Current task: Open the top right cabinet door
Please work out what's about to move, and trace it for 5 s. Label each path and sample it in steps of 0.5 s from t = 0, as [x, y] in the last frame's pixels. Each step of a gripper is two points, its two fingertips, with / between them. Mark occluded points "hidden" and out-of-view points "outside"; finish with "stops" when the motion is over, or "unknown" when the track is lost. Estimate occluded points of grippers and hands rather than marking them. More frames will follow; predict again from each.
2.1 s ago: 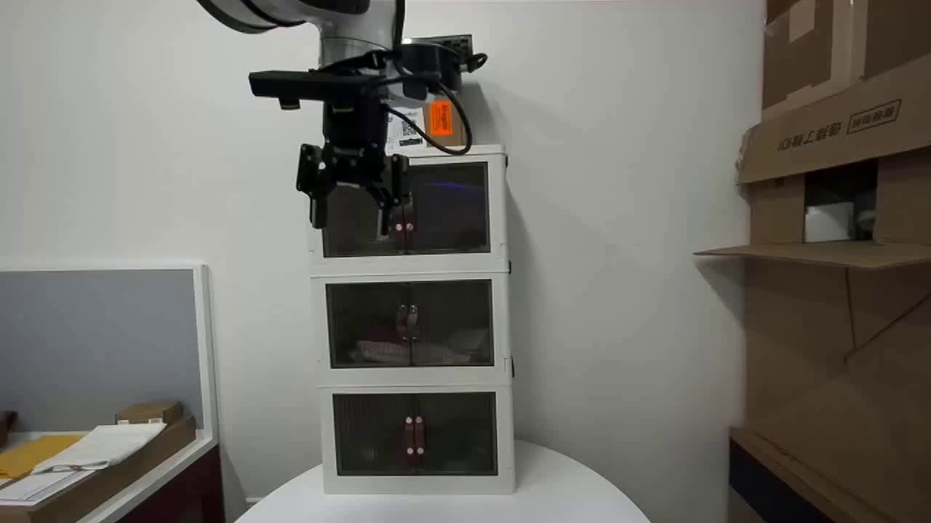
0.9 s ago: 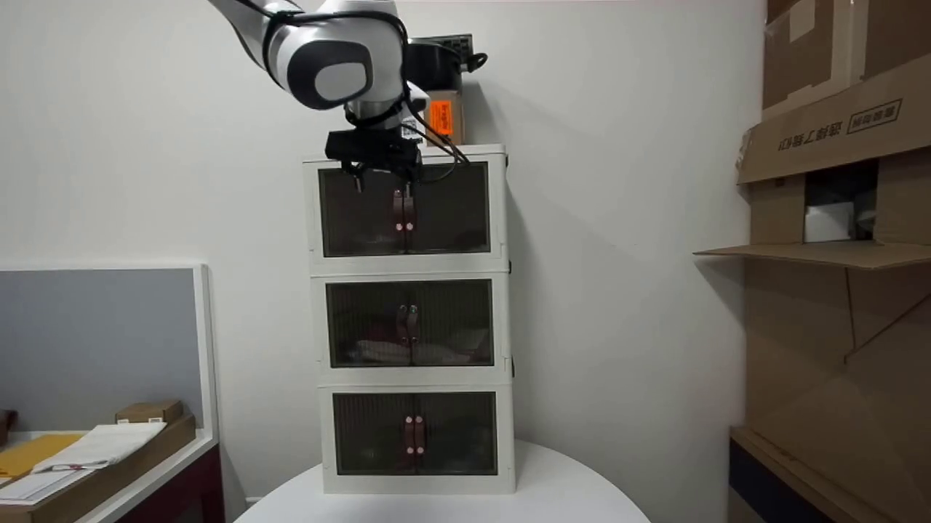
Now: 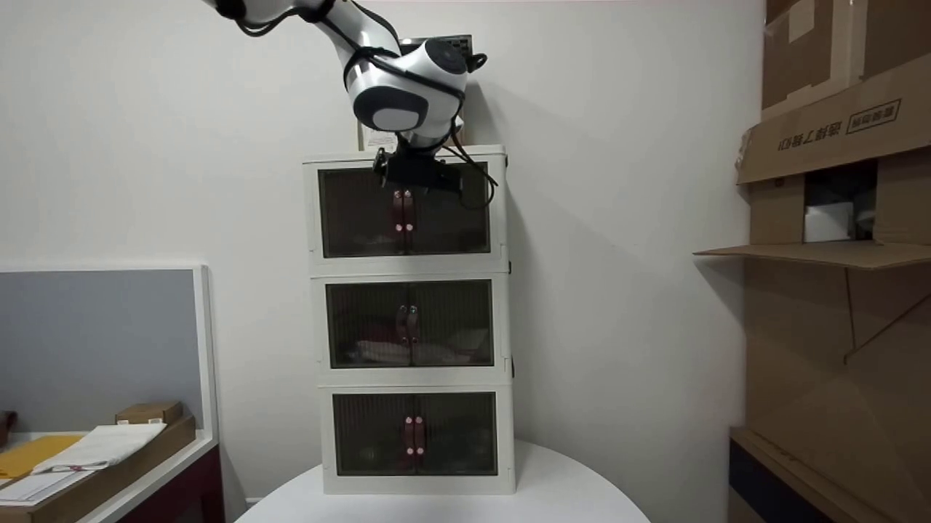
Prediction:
gripper: [424, 194]/[386, 187] [418, 208]/[380, 201] [409, 219]/[384, 214] [405, 218]/[395, 216] [410, 218]/[390, 214] [412, 224]/[384, 218] [423, 217]/[386, 207] [418, 214]/[394, 207] [408, 211]/[404, 209] [409, 212]/[402, 210] [414, 214]/[387, 205]

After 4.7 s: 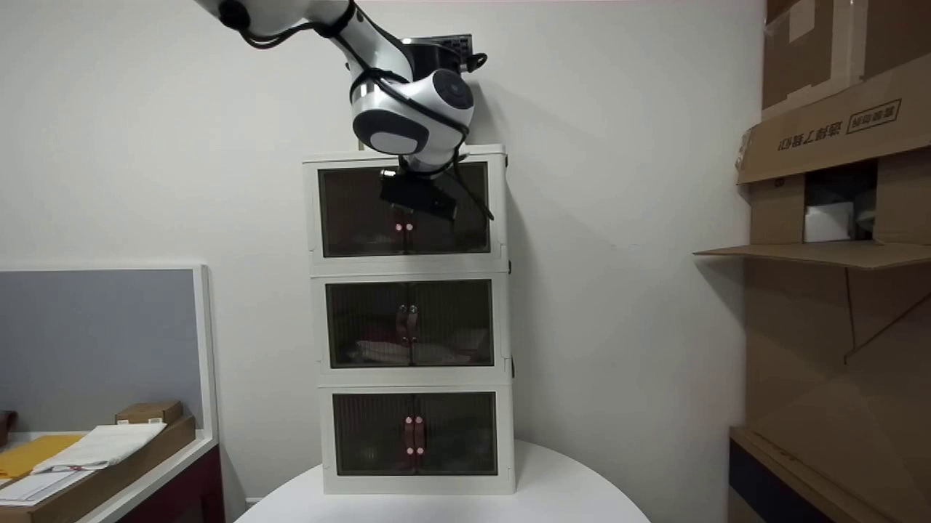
gripper: [412, 213]/[395, 207] [410, 214]/[389, 207] [408, 213]/[389, 206] [408, 209]/[374, 190] [408, 209]/[387, 196] [408, 208]/[406, 207] [408, 208]/[406, 207] [409, 209]/[407, 207] [422, 212]/[406, 203] [413, 211]/[377, 195] [404, 209]/[367, 194]

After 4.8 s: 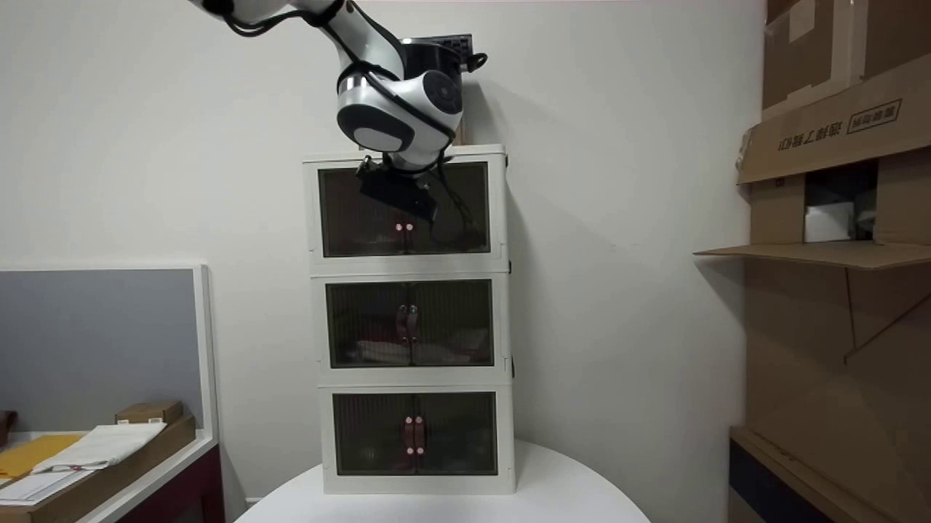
gripper: [404, 209]/[367, 193] [409, 209]/[373, 195] [415, 214]/[379, 199] [404, 217]/[370, 200] [405, 217]/[388, 208] [403, 215]/[402, 214] [400, 215]/[398, 214] [400, 214]/[398, 213] [417, 214]/[399, 205] [453, 198]/[414, 184] [449, 163]/[407, 159]

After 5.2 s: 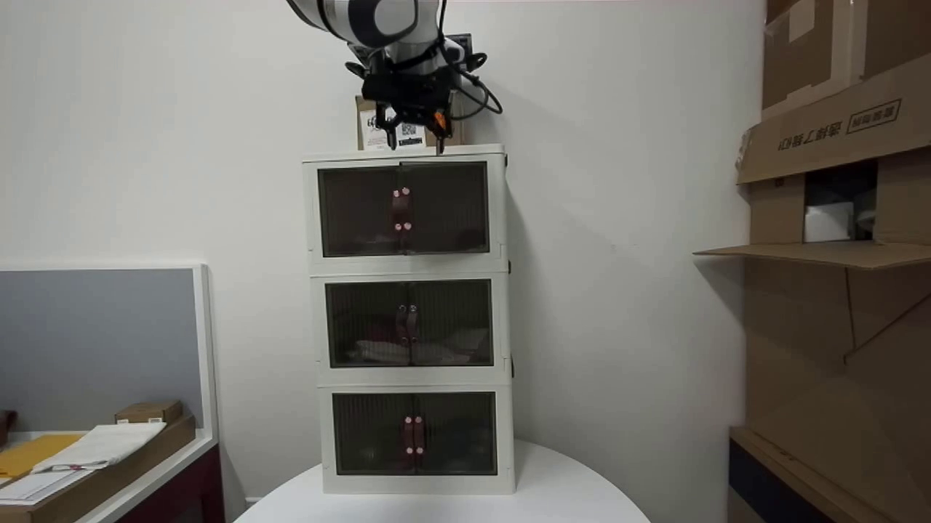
dark translucent cabinet door: [445, 206] [445, 206] [445, 206] [445, 206] [445, 206] [447, 206] [469, 202] [491, 200] stops
gripper: [440, 156]/[398, 151] [424, 134]/[385, 129] [432, 156]/[401, 158] [437, 154]/[416, 160] [440, 170]/[421, 174] [461, 168]/[439, 171] [500, 177]/[463, 181] [550, 165]/[503, 175] [536, 145]/[490, 155] [508, 74]/[461, 85] [466, 131]/[423, 137]

